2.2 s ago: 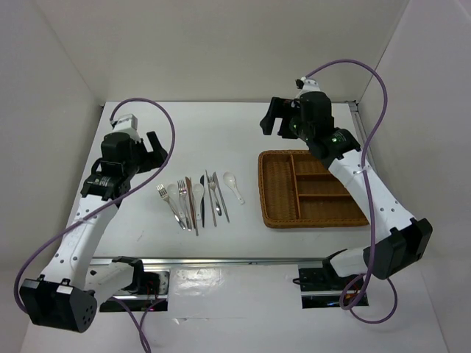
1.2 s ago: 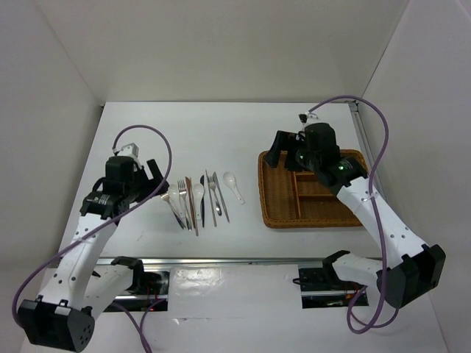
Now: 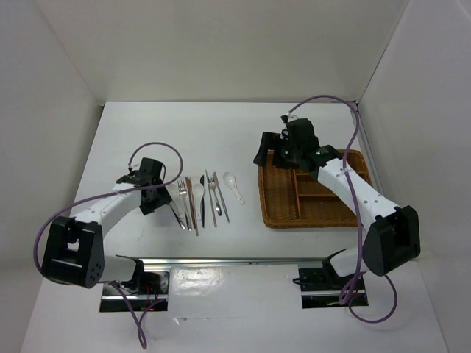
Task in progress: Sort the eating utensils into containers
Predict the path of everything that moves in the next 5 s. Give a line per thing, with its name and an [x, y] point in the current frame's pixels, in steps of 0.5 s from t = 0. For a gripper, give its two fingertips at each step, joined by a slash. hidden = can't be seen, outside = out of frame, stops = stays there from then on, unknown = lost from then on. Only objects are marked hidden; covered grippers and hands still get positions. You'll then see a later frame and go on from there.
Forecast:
silver metal fork: [171, 205] [171, 205] [172, 206] [175, 203] [179, 197] [216, 183] [237, 171] stops
robot's left gripper: [153, 210]/[166, 203] [158, 208]/[170, 202] [164, 205]/[171, 201] [168, 203]/[170, 203] [167, 189]/[168, 189] [241, 166]/[243, 166] [252, 170]/[263, 168] [215, 155]/[229, 155] [231, 174]/[241, 176] [228, 187]/[238, 188] [231, 185]/[237, 185]
robot's right gripper: [255, 161]/[277, 163] [255, 159]/[277, 161] [256, 159]/[279, 161] [258, 158]/[281, 160] [268, 156]/[291, 160] [296, 157]/[318, 168] [303, 157]/[325, 170] [297, 161]/[319, 172] [294, 162]/[316, 172] stops

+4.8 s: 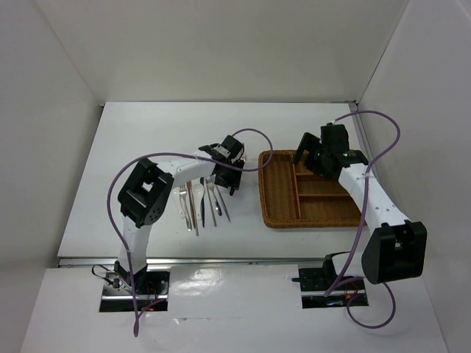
silver metal fork: [238, 173] [238, 172] [239, 163] [249, 163] [256, 166] [268, 155] [289, 163] [277, 177] [283, 186] stops
robot's left gripper: [228, 187]/[238, 189] [233, 184]/[236, 184] [232, 178]/[235, 178] [242, 181]/[245, 182] [247, 181]/[249, 182] [235, 178]/[250, 182] [193, 173]/[213, 172] [171, 192]/[190, 187] [171, 203]/[186, 197] [170, 204]/[184, 198] [172, 203]/[183, 199]
robot's right gripper: [293, 161]/[314, 171] [291, 160]/[312, 171] [265, 157]/[285, 163] [243, 160]/[262, 165] [246, 162]/[255, 165] [265, 149]/[265, 149] [286, 169]/[286, 169] [271, 177]/[272, 177] [266, 174]/[280, 177] [269, 166]/[283, 169] [269, 165]/[284, 168]

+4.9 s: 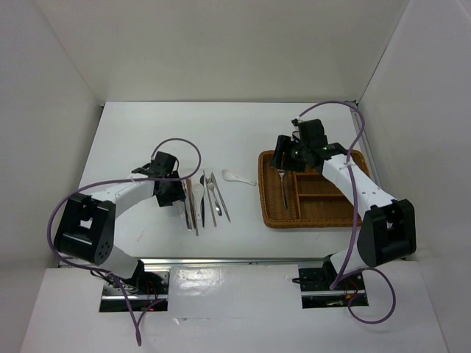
white ceramic soup spoon: [176, 199] [176, 199] [179, 198] [201, 188] [223, 184] [231, 184] [234, 182] [302, 155] [312, 161] [314, 167] [317, 170]
robot's left gripper: [172, 203]/[183, 199] [174, 202]/[179, 200] [177, 201]/[181, 199] [200, 194]/[205, 193] [222, 188]/[227, 189] [229, 189]/[233, 189] [225, 188]/[236, 189] [206, 176]/[223, 175] [192, 176]/[208, 174] [178, 181]/[194, 177] [174, 194]/[190, 190]
robot's right gripper: [269, 165]/[284, 168] [269, 165]/[284, 168] [258, 163]/[271, 164] [238, 166]/[249, 165] [228, 174]/[239, 173] [230, 174]/[237, 174] [238, 173]/[239, 173] [313, 146]/[314, 147] [327, 157]/[328, 158] [329, 163]/[330, 164] [322, 153]/[333, 161]

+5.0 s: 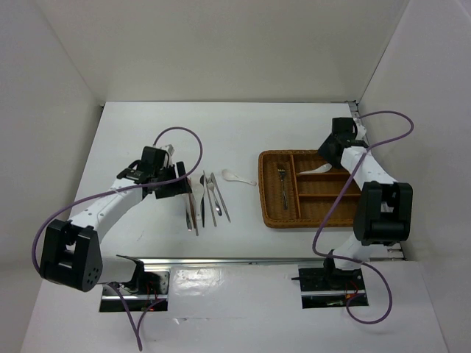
silver metal fork: [185, 204] [185, 204] [185, 204] [185, 204] [186, 202] [186, 200] [192, 197] [193, 194] [194, 191] [205, 182] [213, 178]
robot's left gripper: [174, 194]/[191, 190] [173, 201]/[185, 197] [171, 197]/[182, 194] [171, 185]/[182, 182] [175, 184]/[184, 181] [179, 182]/[185, 181] [187, 181]/[189, 181] [184, 176]/[184, 176] [183, 171]/[183, 171] [205, 167]/[205, 167] [208, 164]/[208, 164]
robot's right gripper: [322, 155]/[333, 163] [317, 141]/[329, 149] [311, 151]/[323, 158] [310, 153]/[322, 160] [309, 154]/[321, 161] [309, 154]/[321, 161] [308, 154]/[320, 161] [285, 152]/[296, 157] [232, 169]/[246, 166] [208, 188]/[222, 180] [209, 186]/[211, 185]

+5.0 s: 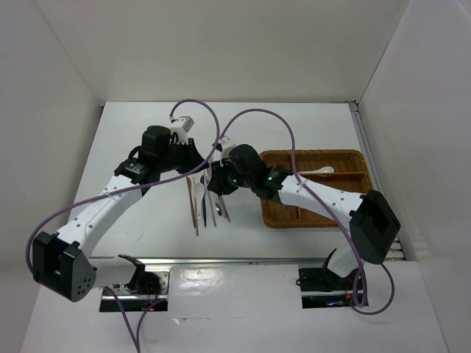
silver metal fork: [210, 179] [248, 170] [273, 174] [278, 185] [277, 190] stops
copper-coloured knife: [191, 201] [191, 201] [191, 201] [191, 201] [191, 201] [191, 201] [191, 201] [191, 201] [191, 201] [191, 201] [195, 191]
robot's left gripper: [208, 164]/[208, 164] [190, 169]/[204, 169] [173, 189]/[191, 186] [176, 184]/[194, 181] [173, 191]/[190, 187] [180, 195]/[194, 191] [180, 190]/[189, 187] [182, 198]/[191, 195] [184, 196]/[190, 194] [189, 194]/[189, 194] [193, 179]/[193, 179]
robot's right gripper: [208, 187]/[212, 185] [235, 172]/[236, 172] [281, 170]/[282, 170] [272, 182]/[279, 182] [270, 168]/[285, 168] [272, 182]/[286, 183] [268, 172]/[283, 173] [281, 159]/[297, 164] [286, 159]/[302, 164] [279, 156]/[294, 160] [233, 174]/[245, 171]

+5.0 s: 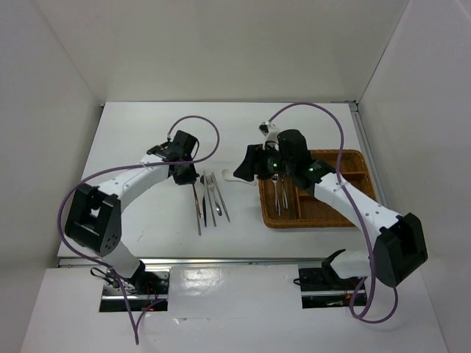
copper-coloured knife: [194, 191] [207, 182] [211, 177] [237, 171] [304, 171] [322, 182] [325, 188] stops
robot's left gripper: [192, 182]/[193, 182] [206, 173]/[207, 173] [210, 169]/[210, 169] [195, 176]/[210, 171] [174, 170]/[190, 162] [166, 168]/[184, 157] [166, 177]/[184, 166] [171, 187]/[188, 179] [183, 191]/[196, 186] [183, 197]/[192, 194] [188, 203]/[197, 201]
robot's right gripper: [234, 173]/[247, 170] [201, 194]/[216, 186] [206, 186]/[213, 183] [230, 179]/[232, 179] [310, 166]/[311, 168] [326, 183]/[326, 185] [322, 185]/[324, 191] [316, 158]/[325, 171] [302, 155]/[313, 164] [303, 157]/[315, 166] [303, 160]/[316, 169]

